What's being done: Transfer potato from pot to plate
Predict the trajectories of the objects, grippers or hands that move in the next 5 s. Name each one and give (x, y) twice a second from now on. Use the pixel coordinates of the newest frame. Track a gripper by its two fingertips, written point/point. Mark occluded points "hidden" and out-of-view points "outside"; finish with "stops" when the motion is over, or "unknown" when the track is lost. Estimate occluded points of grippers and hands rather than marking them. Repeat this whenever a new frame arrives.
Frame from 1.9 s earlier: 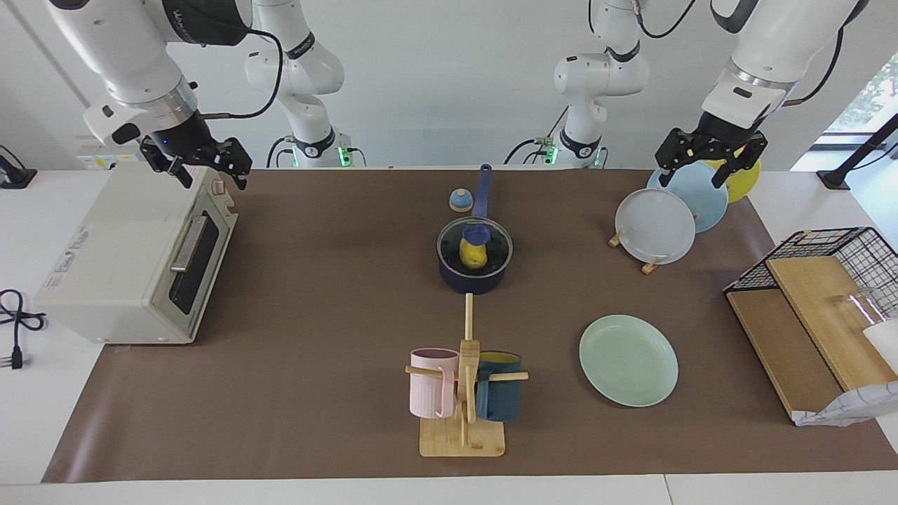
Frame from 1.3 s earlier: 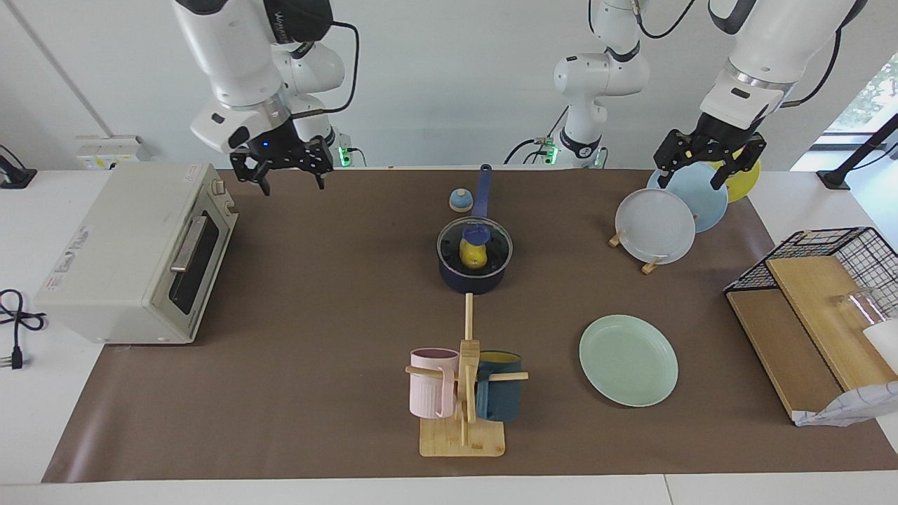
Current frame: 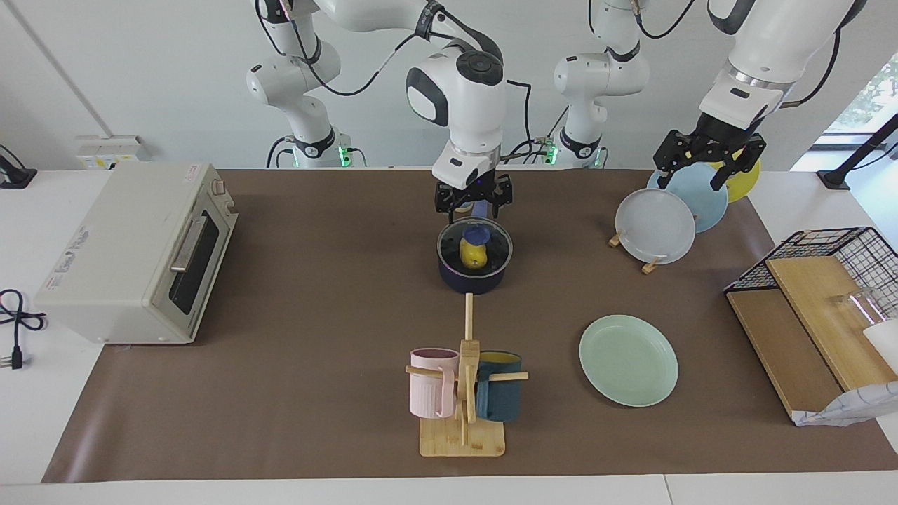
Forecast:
glass lid with blue knob: (474, 245) (474, 245) (474, 245) (474, 245) (474, 245) (474, 245) (474, 245) (474, 245) (447, 259) (380, 287) (327, 297)
robot's left gripper: (665, 185)/(715, 185) (665, 186)/(715, 186) (664, 186)/(714, 186) (664, 186)/(714, 186) (665, 186)/(714, 187) (663, 186)/(713, 187) (661, 186)/(712, 187) (661, 187)/(711, 188) (651, 187)/(701, 189) (600, 188)/(647, 187) (499, 218)/(541, 216)
robot's right gripper: (452, 221)/(493, 216) (458, 230)/(496, 225) (453, 236)/(491, 231) (452, 236)/(490, 230) (457, 233)/(494, 227) (455, 236)/(490, 230) (457, 237)/(488, 232) (461, 238)/(487, 234) (431, 251)/(459, 246) (356, 283)/(386, 274) (296, 289)/(324, 278)

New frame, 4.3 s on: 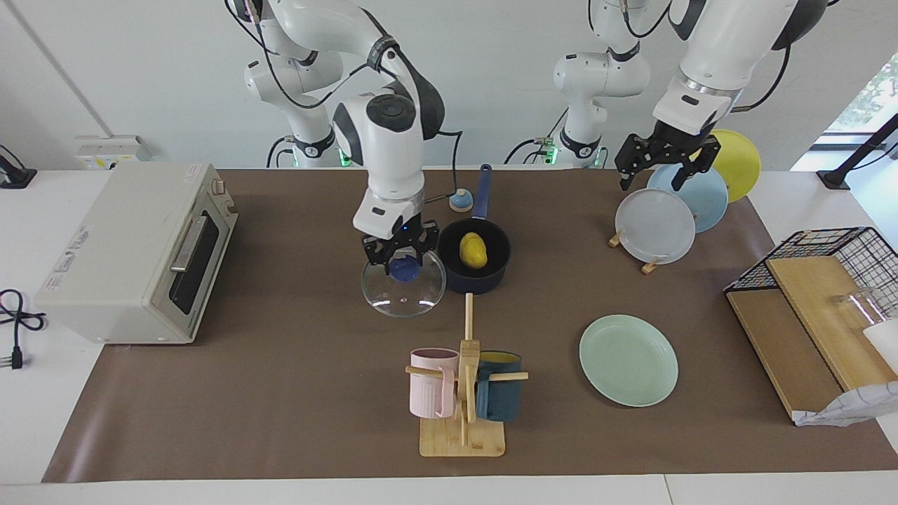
glass lid with blue knob: (403, 282) (333, 299) (313, 295) (296, 292) stops
yellow potato: (473, 251) (473, 251) (473, 251) (473, 251) (474, 252) (474, 252) (477, 251) (479, 250) (491, 250) (569, 268) (644, 320)
robot's left gripper: (627, 187)/(675, 186) (524, 202)/(569, 201) (468, 249)/(507, 247) (469, 257)/(506, 254) (463, 256)/(498, 251) (459, 255)/(494, 250) (459, 256)/(492, 251) (465, 257)/(485, 254) (479, 249)/(501, 245) (568, 269)/(592, 265) (644, 326)/(668, 323)
robot's right gripper: (387, 273)/(416, 265) (298, 292)/(327, 282) (280, 293)/(307, 281) (278, 286)/(304, 274) (259, 285)/(298, 269) (206, 244)/(256, 235) (192, 194)/(243, 190) (183, 189)/(235, 186) stops

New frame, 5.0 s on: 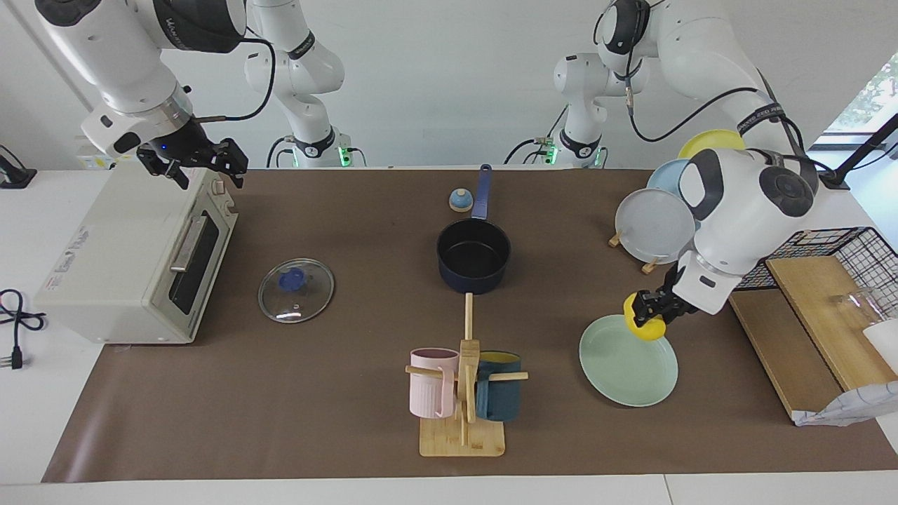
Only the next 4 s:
yellow potato: (644, 317) (641, 348) (639, 363) stops
robot's left gripper: (640, 321)/(664, 318) (642, 364)/(665, 361) (635, 368)/(657, 366) (644, 347)/(687, 343) (678, 235)/(725, 231) (671, 181)/(718, 178) stops

